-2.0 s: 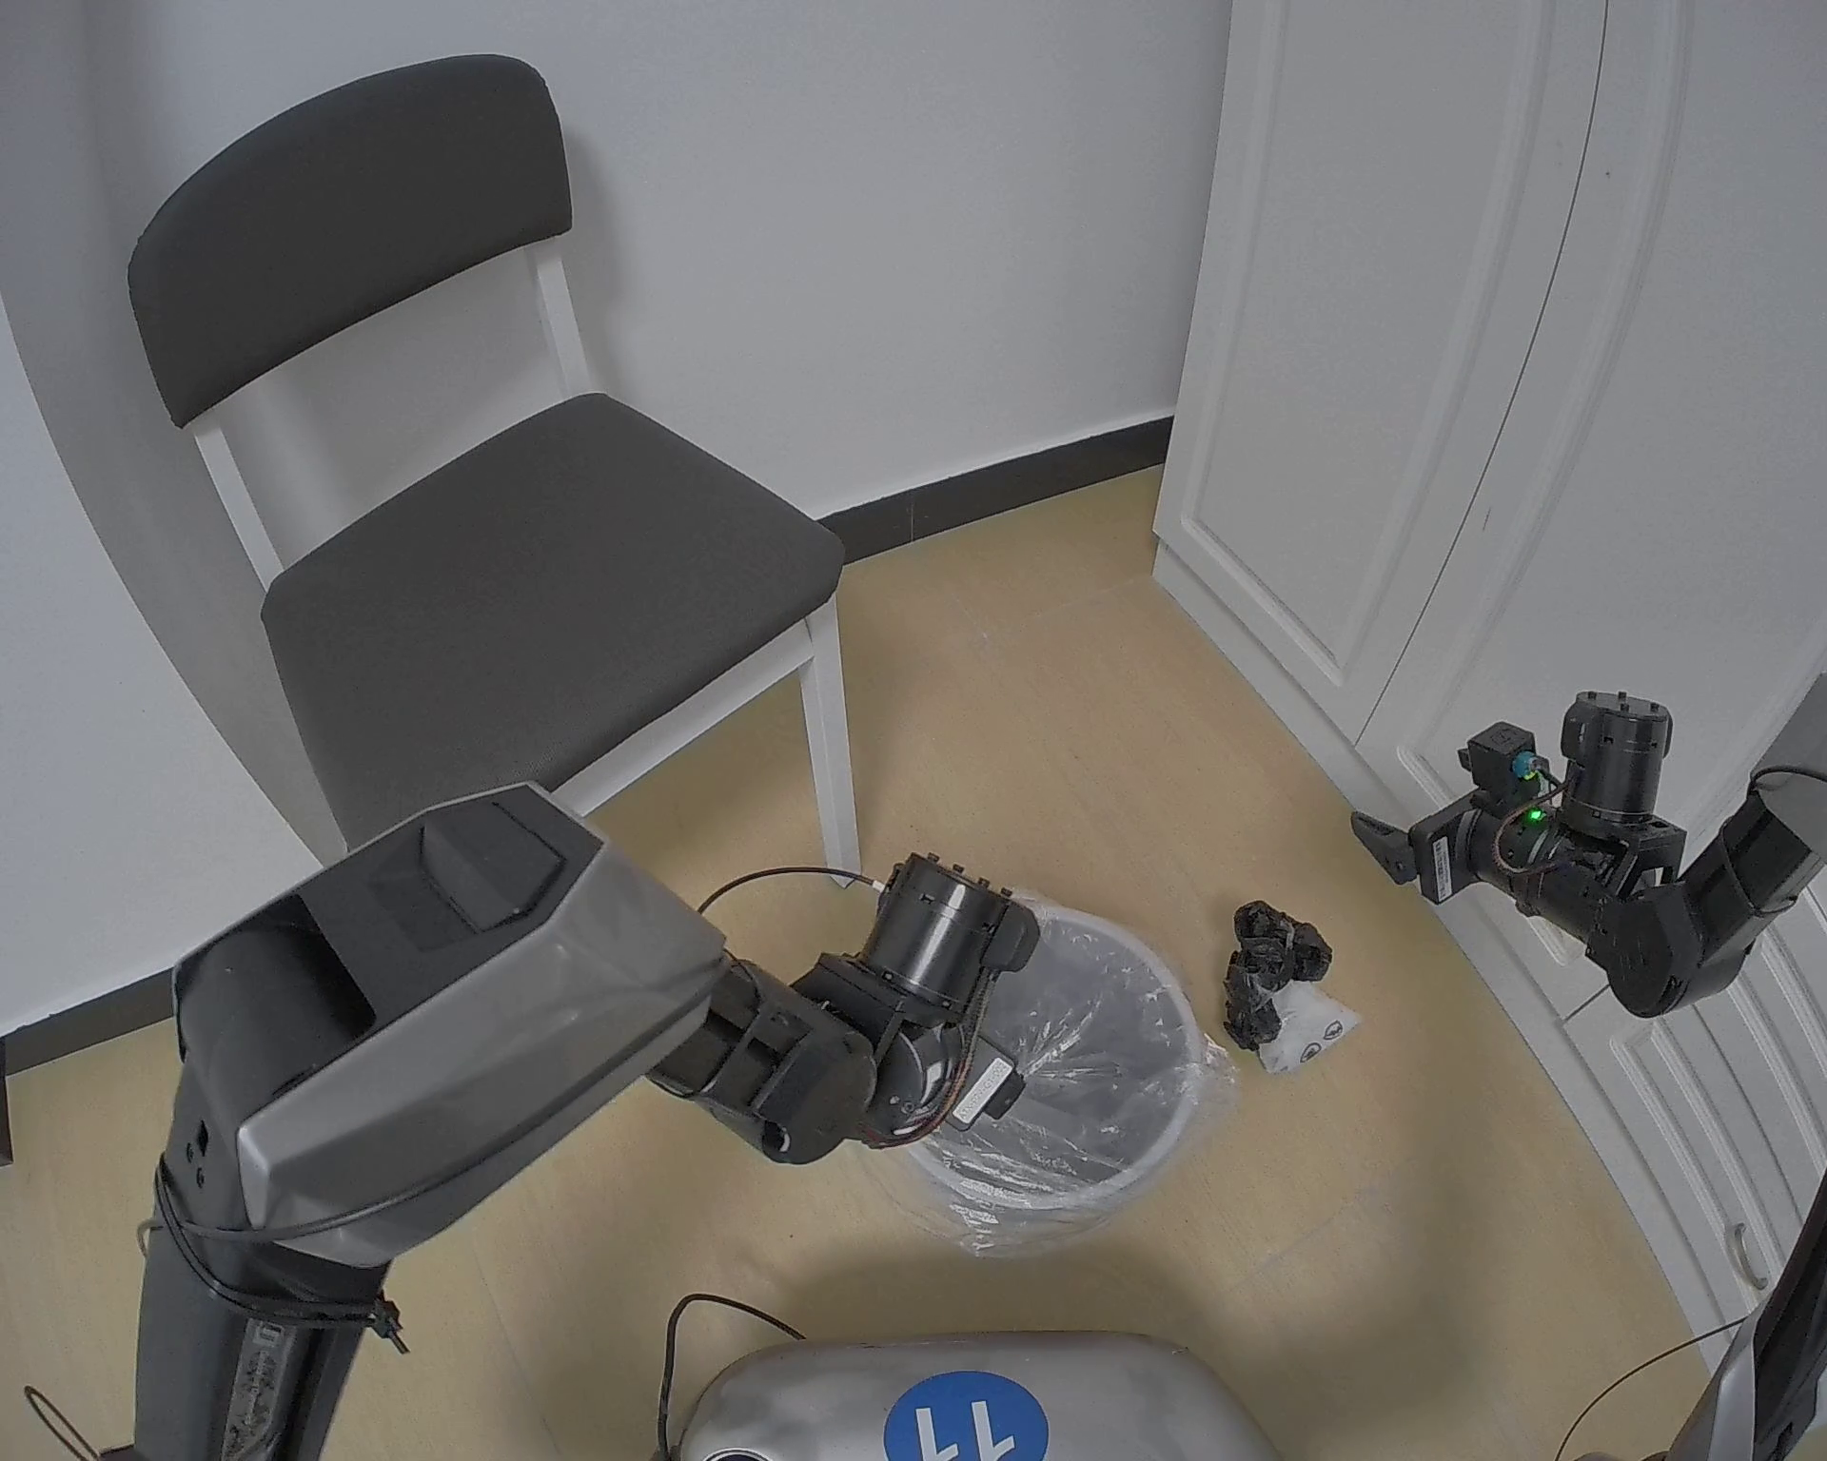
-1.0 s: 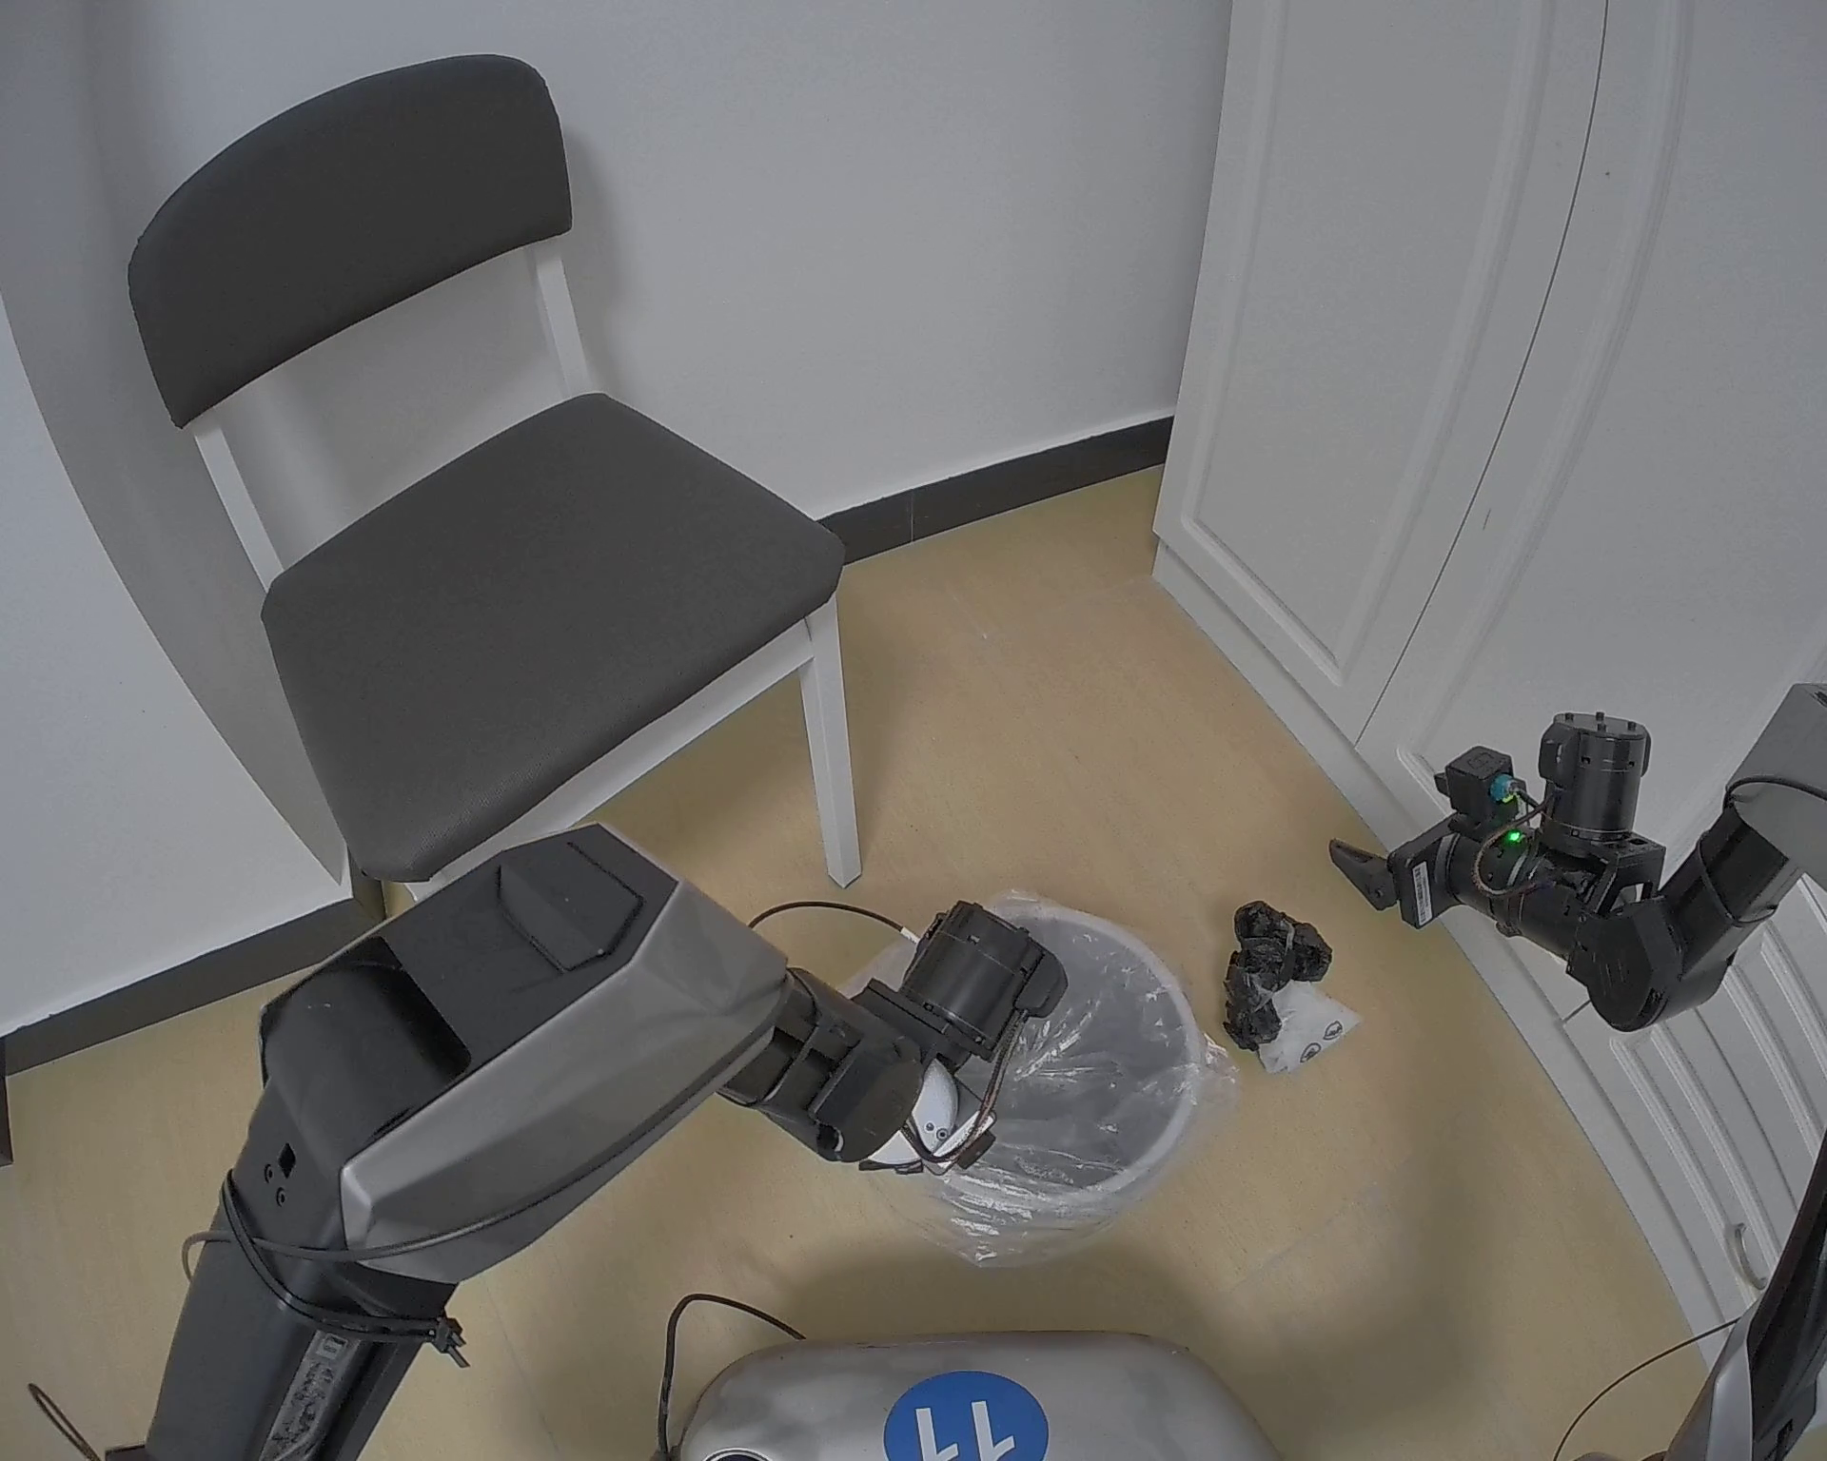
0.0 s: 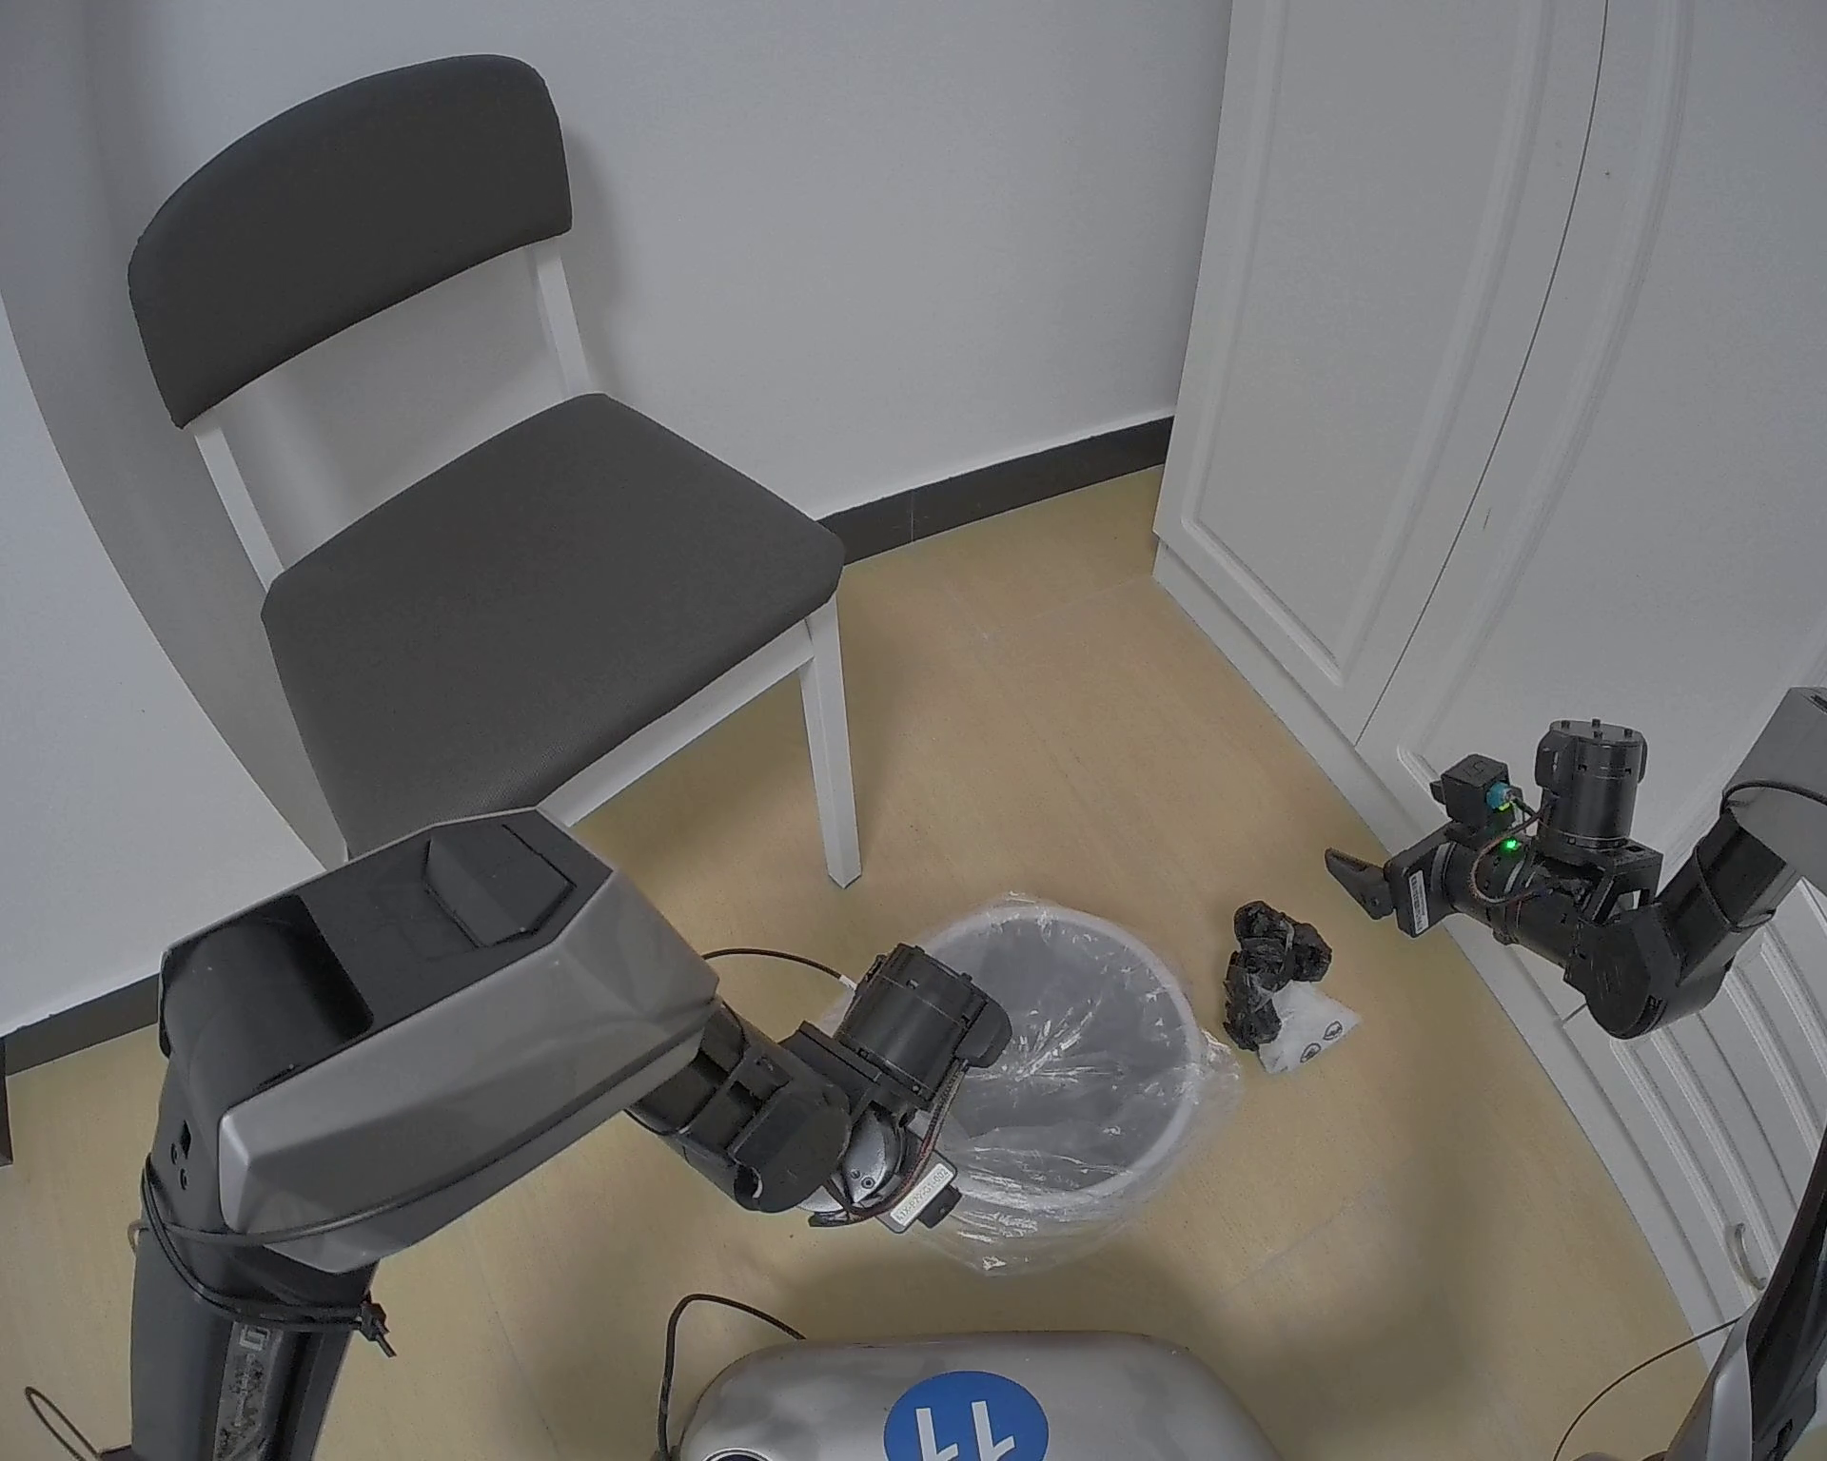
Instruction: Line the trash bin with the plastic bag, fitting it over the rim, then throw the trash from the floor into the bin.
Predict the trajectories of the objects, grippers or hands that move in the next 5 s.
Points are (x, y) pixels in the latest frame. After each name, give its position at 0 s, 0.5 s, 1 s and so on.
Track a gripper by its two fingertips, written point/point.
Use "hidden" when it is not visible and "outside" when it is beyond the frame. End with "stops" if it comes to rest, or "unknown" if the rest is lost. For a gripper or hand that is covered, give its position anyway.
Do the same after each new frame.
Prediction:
white trash bin: (1045, 1053) (1045, 1053) (1045, 1053) (1045, 1053) (1045, 1053) (1047, 1049) (1052, 1037) (1058, 1012) stops
clear plastic bag: (1039, 1079) (1040, 1079) (1041, 1079) (1042, 1080) (1041, 1083) (1042, 1078) (1050, 1065) (1060, 1038) stops
robot's left gripper: (819, 1091)/(929, 1184) (901, 1036)/(1014, 1126) (939, 1020)/(1039, 1110) (900, 1090)/(997, 1185) (881, 1109)/(991, 1199) (829, 1125)/(944, 1210) (790, 1063)/(904, 1136) (770, 987)/(882, 1050) (768, 1011)/(877, 1069) (768, 974)/(866, 1036) (762, 930)/(851, 1003)

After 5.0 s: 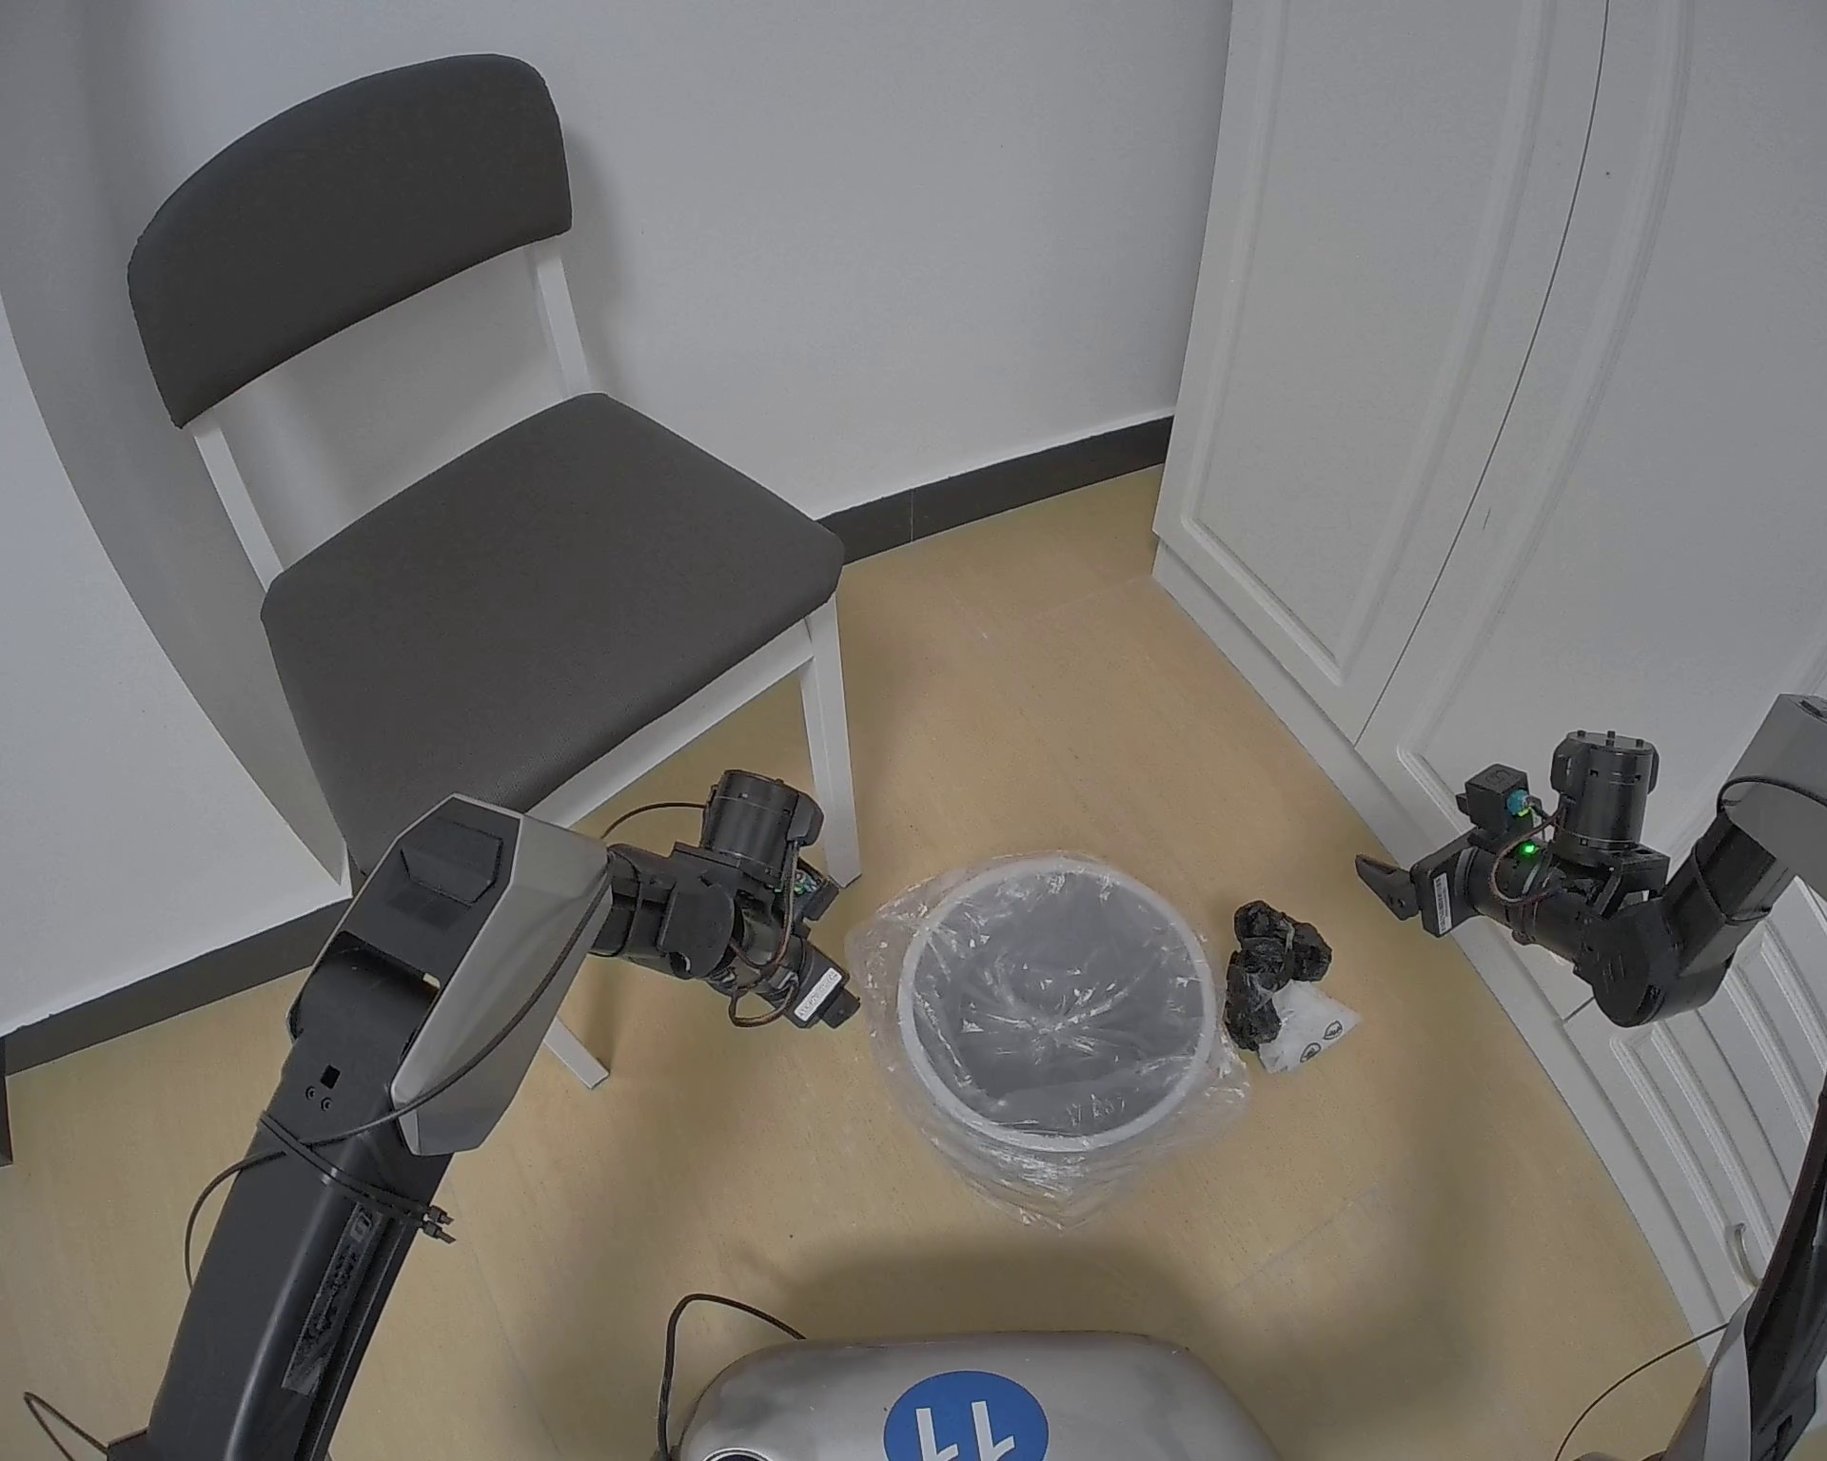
robot's left gripper: (762, 930)/(851, 1003) (772, 919)/(854, 994) (798, 946)/(875, 1034) (834, 920)/(911, 1003) (820, 974)/(889, 1053) (761, 935)/(833, 1016) (744, 959)/(837, 1042) (835, 1014)/(923, 1119) (856, 954)/(957, 1055) (705, 945)/(856, 1033) (432, 915)/(603, 982)
robot's right gripper: (1364, 861)/(1459, 803) (1369, 861)/(1463, 805) (1373, 862)/(1466, 806) (1374, 868)/(1466, 815) (1367, 882)/(1458, 827) (1374, 886)/(1465, 831) (1372, 910)/(1463, 880) (1369, 937)/(1457, 922) (1359, 933)/(1447, 917) (1328, 960)/(1420, 967) (1298, 904)/(1387, 922)

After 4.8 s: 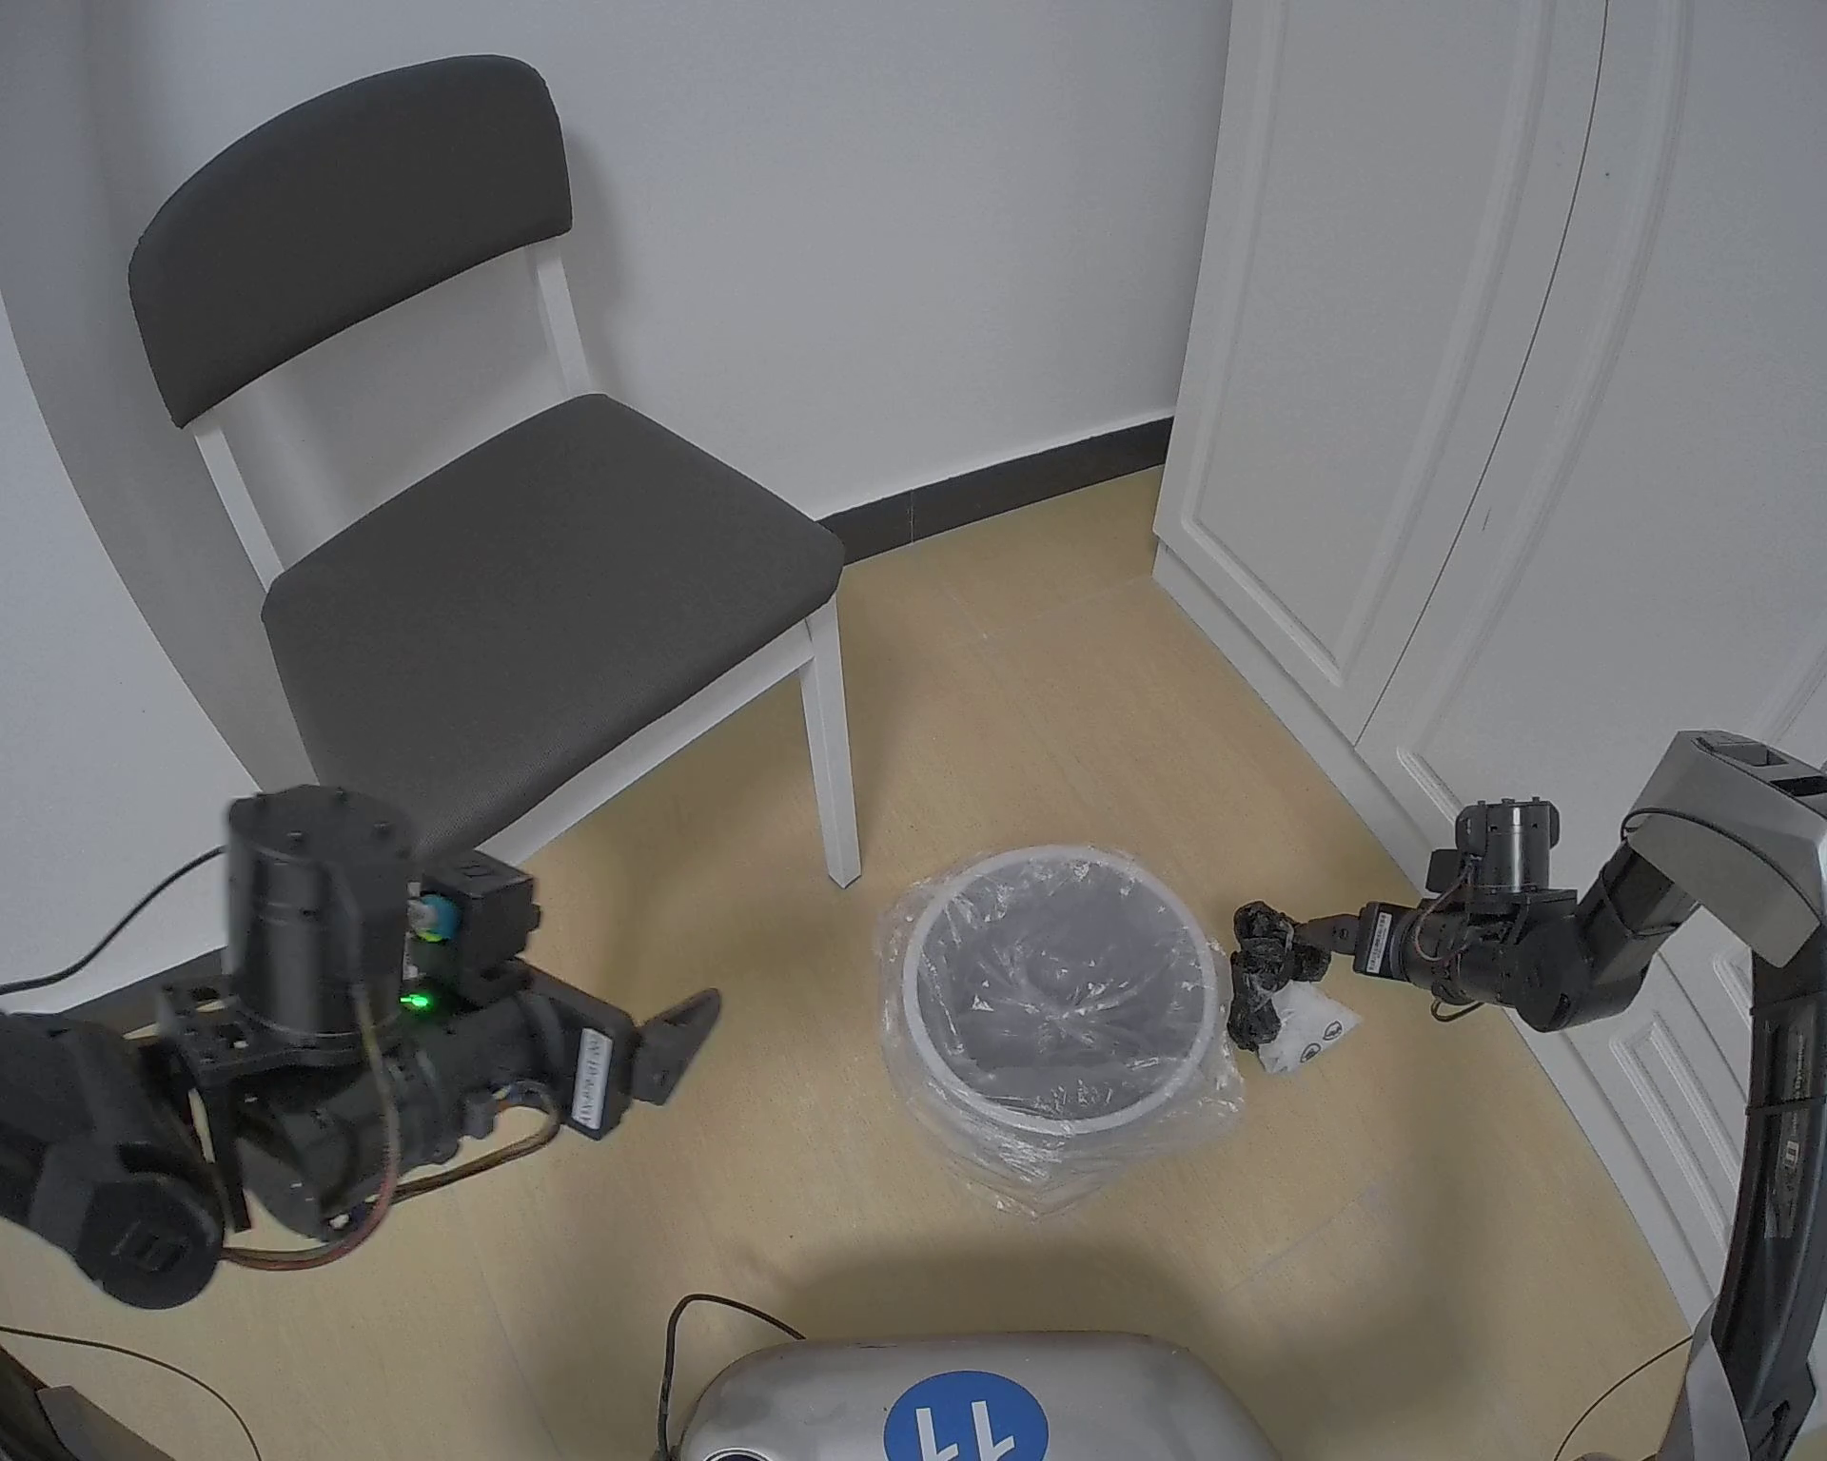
crumpled black and white trash: (1285, 987) (1285, 987) (1285, 987) (1282, 987) (1279, 985) (1290, 996) (1295, 987) (1321, 927) (1353, 856) (1263, 812) (1173, 768)
robot's left gripper: (537, 920)/(709, 998) (352, 910)/(514, 947) (316, 980)/(465, 1009) (331, 988)/(482, 1026) (347, 993)/(501, 1037) (363, 998)/(519, 1047) (376, 1007)/(534, 1061) stops
robot's right gripper: (1314, 928)/(1405, 944) (1282, 870)/(1369, 891) (1233, 922)/(1318, 940) (1225, 943)/(1309, 959) (1252, 955)/(1283, 960) (1285, 971)/(1290, 972) (1300, 974)/(1305, 974) (1295, 943)/(1300, 944) (1353, 830)/(1359, 832) (1335, 757)/(1341, 758) (1182, 740)/(1188, 742)

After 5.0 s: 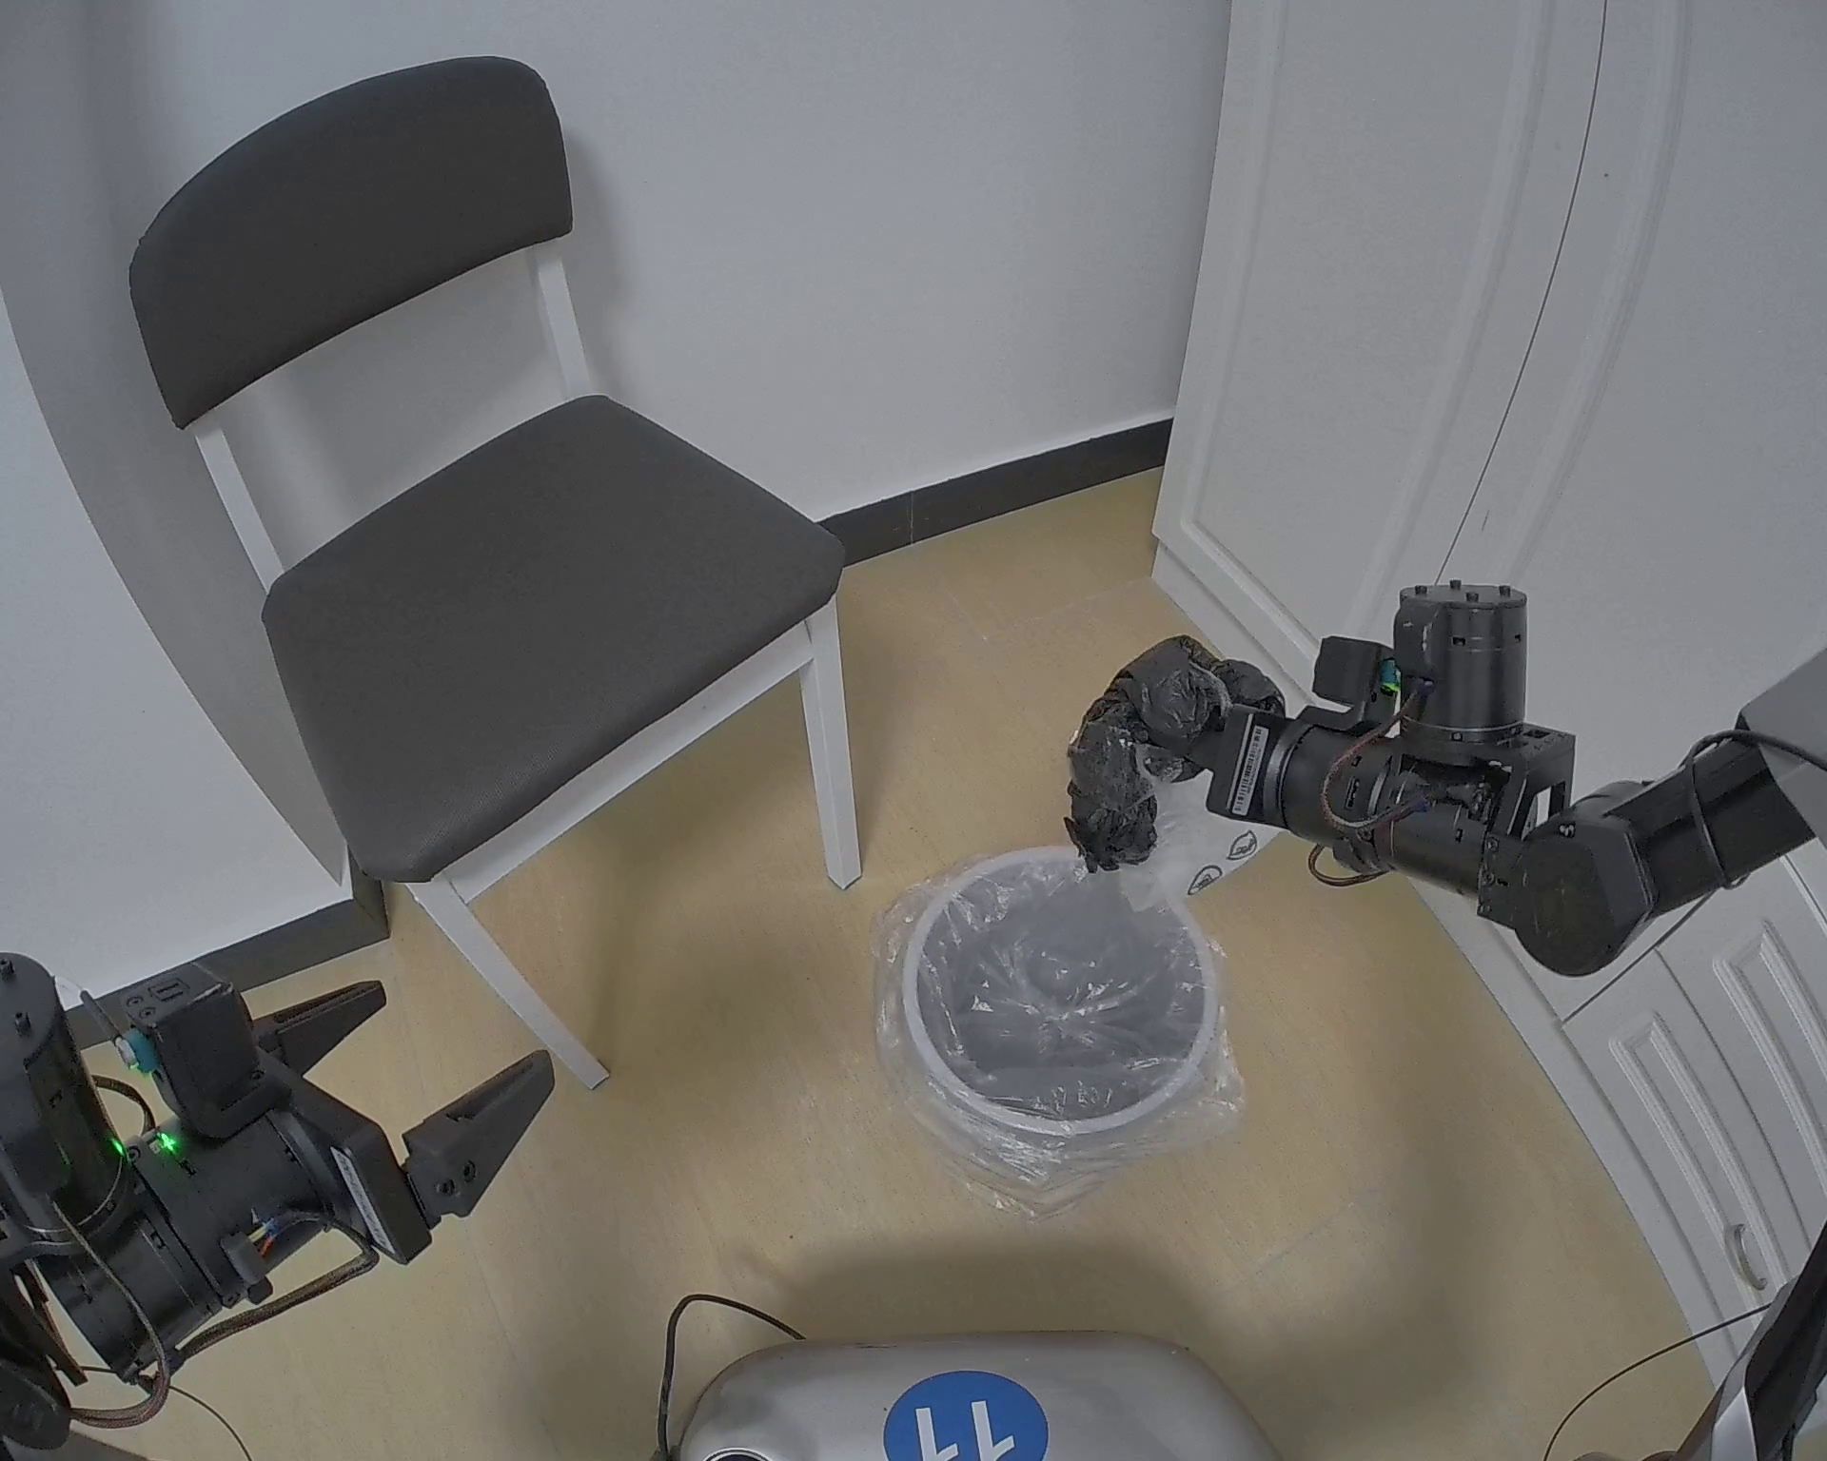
crumpled black and white trash: (1173, 768) (1096, 859) (1073, 953) (1051, 1008) (1044, 1026) (1056, 990) (1051, 1010) (1045, 1030) stops
robot's right gripper: (1182, 740)/(1188, 742) (1105, 834)/(1111, 835) (1081, 928)/(1087, 929) (1055, 1001)/(1061, 1001) (1051, 1006)/(1057, 1007) (1063, 973)/(1068, 974) (1056, 993)/(1062, 994) (1025, 1000)/(1088, 1007) (1014, 959)/(1111, 972) (1076, 955)/(1183, 944) (1182, 976)/(1290, 929)

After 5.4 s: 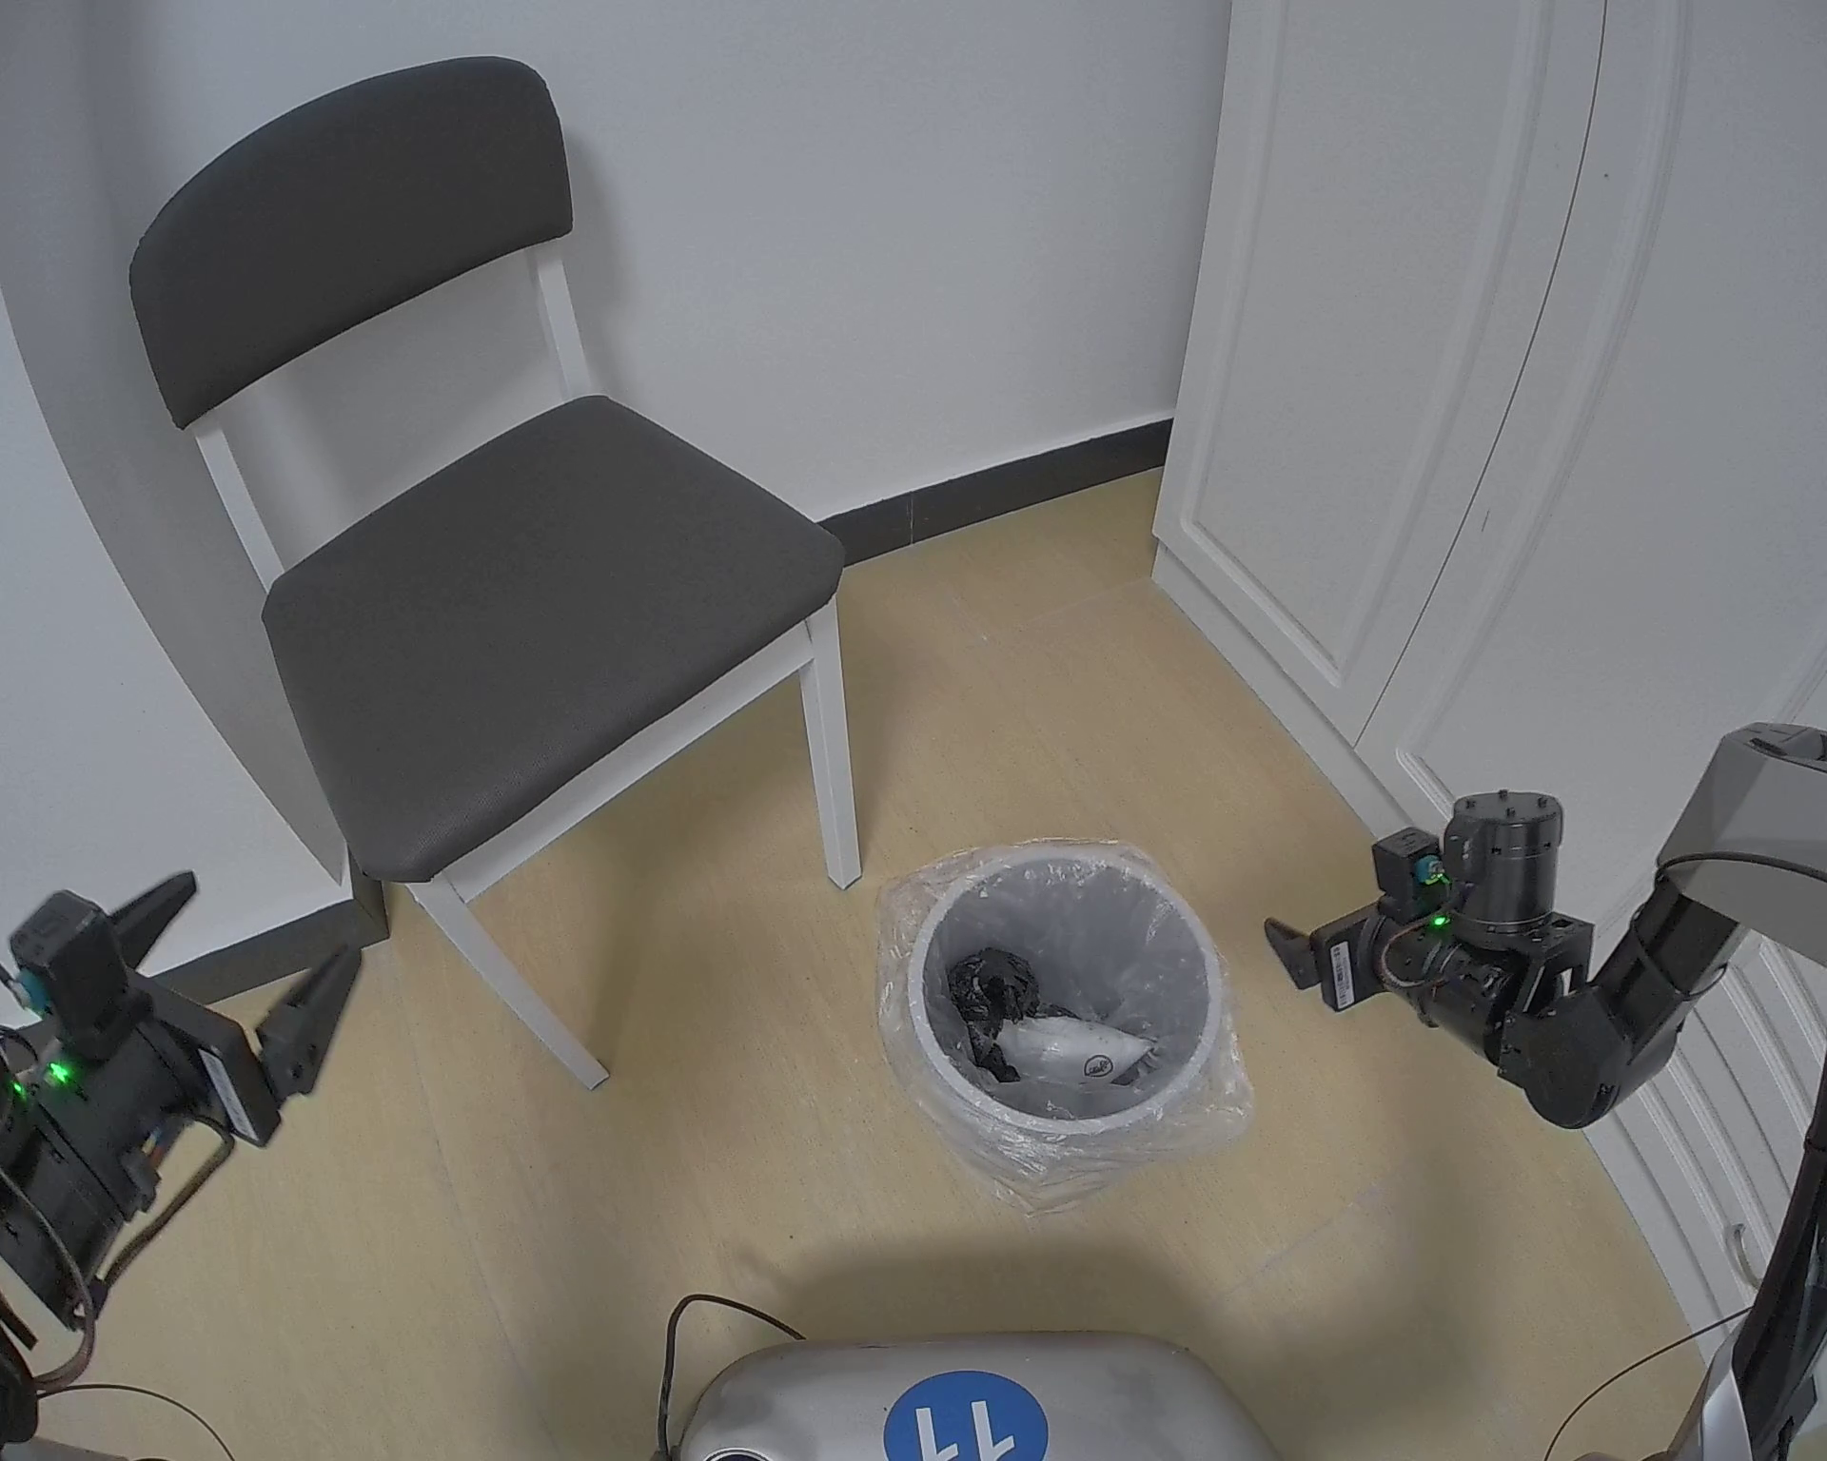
robot's left gripper: (195, 886)/(352, 942) (59, 754)/(205, 781) (12, 707)/(149, 737) (13, 714)/(151, 749) (40, 719)/(182, 766) (38, 714)/(177, 762) (39, 721)/(180, 772) (16, 721)/(154, 777) outside/(52, 699) outside/(13, 890) outside/(23, 1123)
robot's right gripper: (1273, 925)/(1390, 872) (1408, 737)/(1537, 713) (1572, 633)/(1687, 644) (1721, 749)/(1814, 764) (1820, 946)/outside outside outside (1751, 1189)/outside (1739, 1204)/(1824, 1159) (1704, 1241)/(1800, 1177) (1704, 1241)/(1800, 1177)

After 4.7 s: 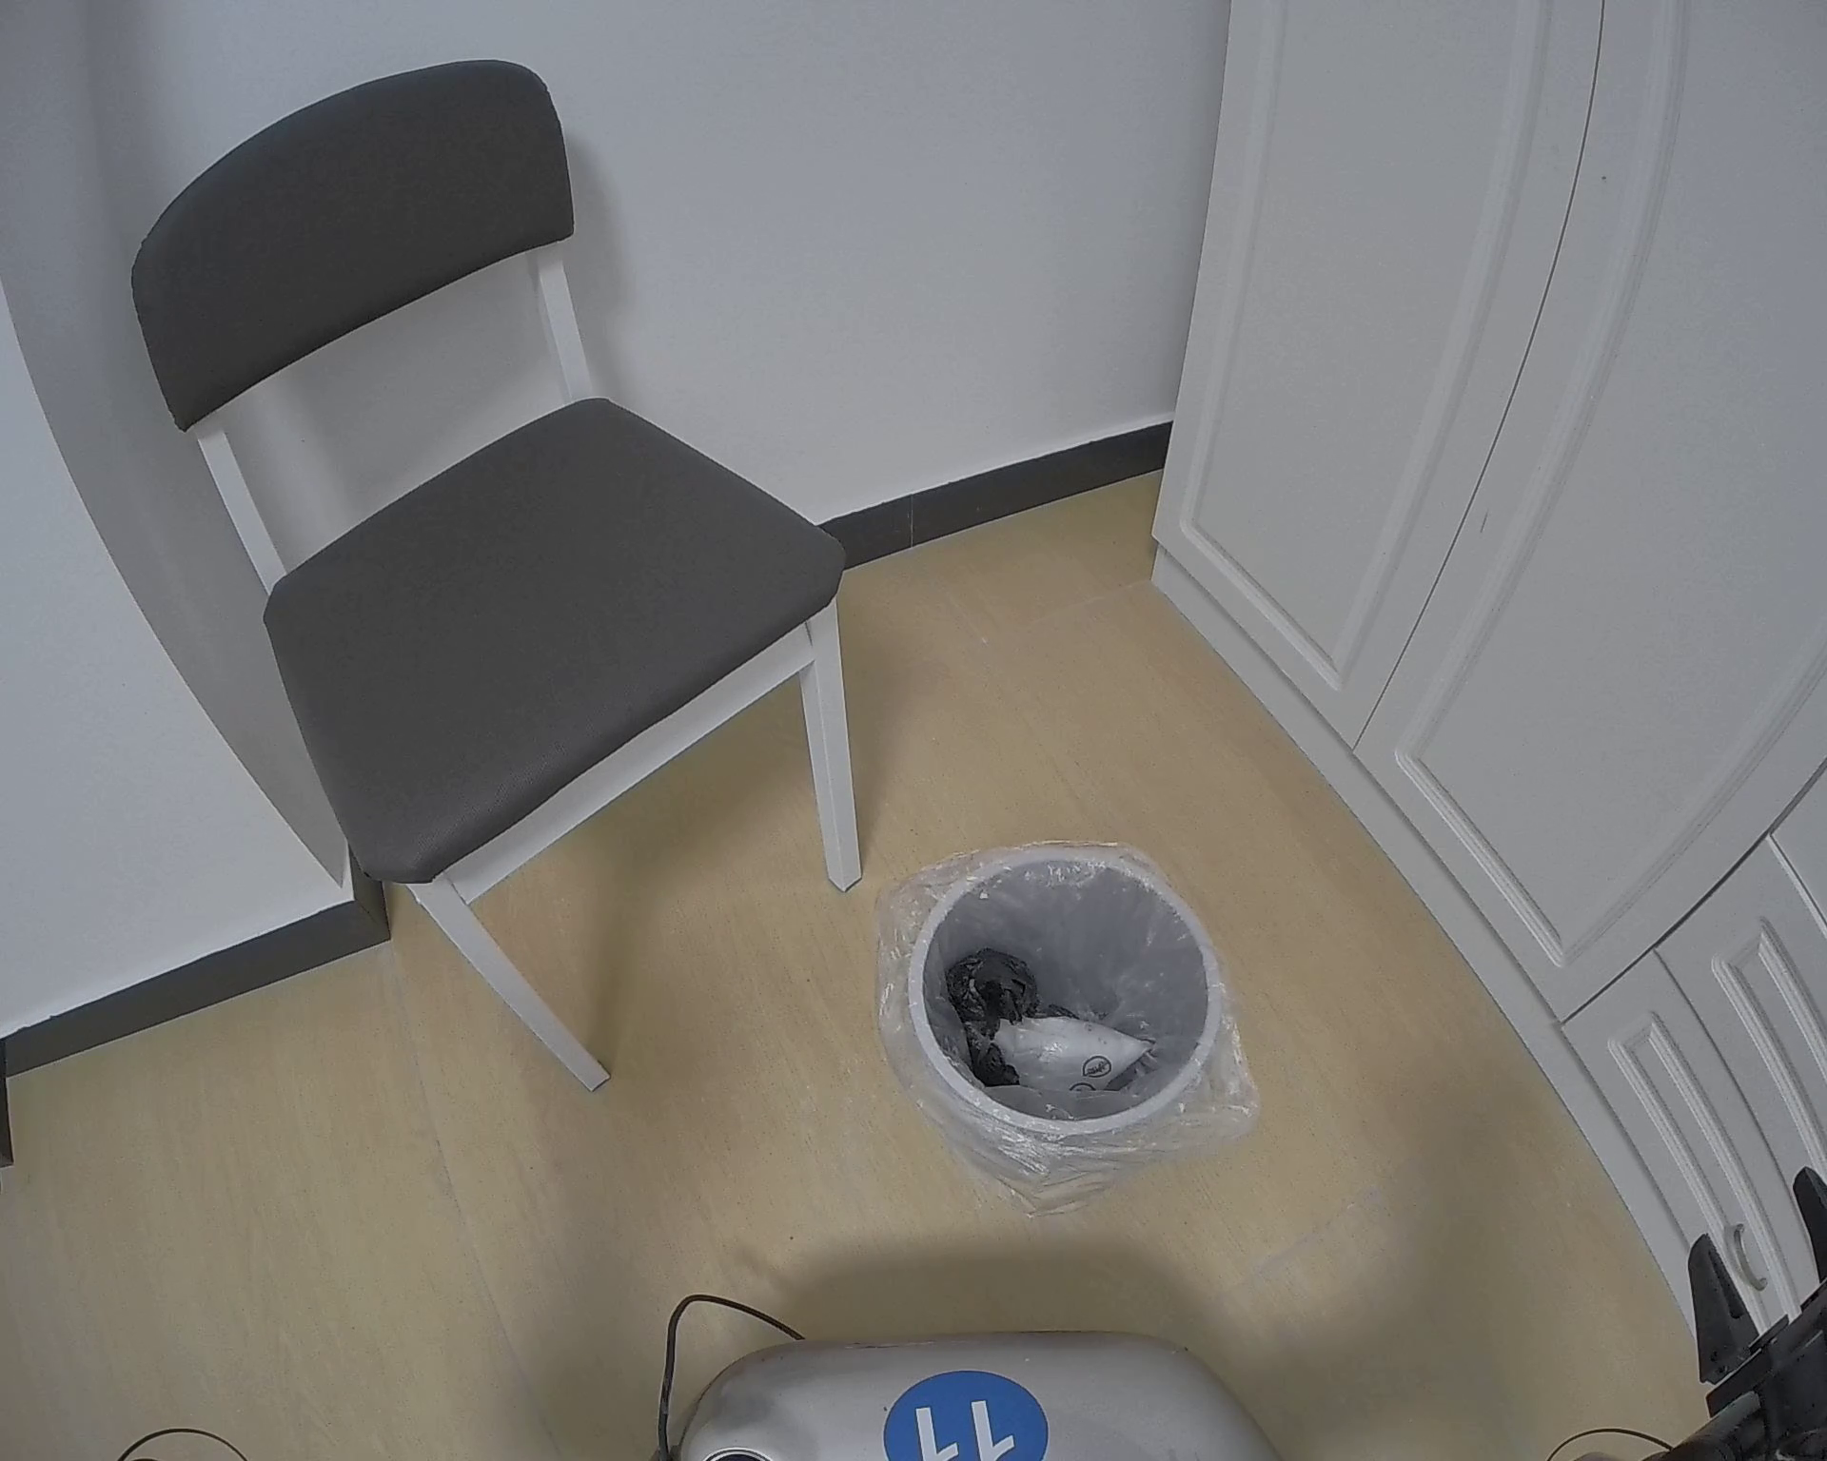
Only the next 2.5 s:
robot's left gripper: outside outside/(45, 1169) outside/(132, 1226) (83, 1227)/(215, 1295) stops

